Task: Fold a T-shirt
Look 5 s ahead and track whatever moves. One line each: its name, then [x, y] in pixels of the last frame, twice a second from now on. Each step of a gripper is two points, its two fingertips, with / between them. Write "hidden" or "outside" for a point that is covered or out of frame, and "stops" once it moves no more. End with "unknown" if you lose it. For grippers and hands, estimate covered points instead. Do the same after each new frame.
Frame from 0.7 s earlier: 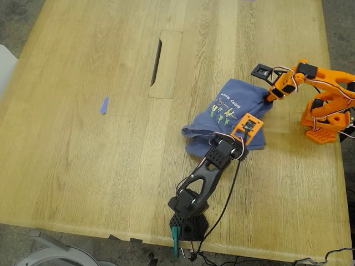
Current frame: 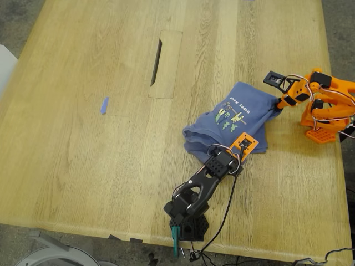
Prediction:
blue printed T-shirt: [233, 126] [233, 127] [232, 128] [232, 129] [232, 129] [231, 129] [228, 129] stops
left gripper: [229, 163]/[231, 165] [209, 160]/[222, 162] [189, 157]/[214, 159] [184, 150]/[210, 152] [202, 138]/[211, 139] [201, 133]/[204, 133] [185, 132]/[188, 131] [183, 129]/[186, 129] [196, 128]/[198, 128] [197, 131]/[200, 131] [187, 131]/[189, 131]
right gripper: [276, 109]/[274, 107] [275, 107]/[273, 105] [274, 106]/[272, 104] [266, 106]/[264, 104] [248, 111]/[246, 109] [248, 113]/[247, 111] [261, 112]/[260, 110] [265, 103]/[263, 101] [254, 98]/[253, 96] [251, 110]/[249, 108] [259, 114]/[258, 112]

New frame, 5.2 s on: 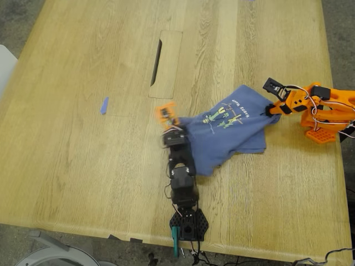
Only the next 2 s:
left gripper: [179, 131]/[182, 130] [148, 135]/[150, 132] [131, 174]/[132, 171] [133, 194]/[133, 191] [135, 195]/[135, 192]
right gripper: [266, 114]/[265, 111] [278, 96]/[278, 94] [301, 87]/[301, 85] [308, 87]/[309, 84] [306, 85]/[307, 82]

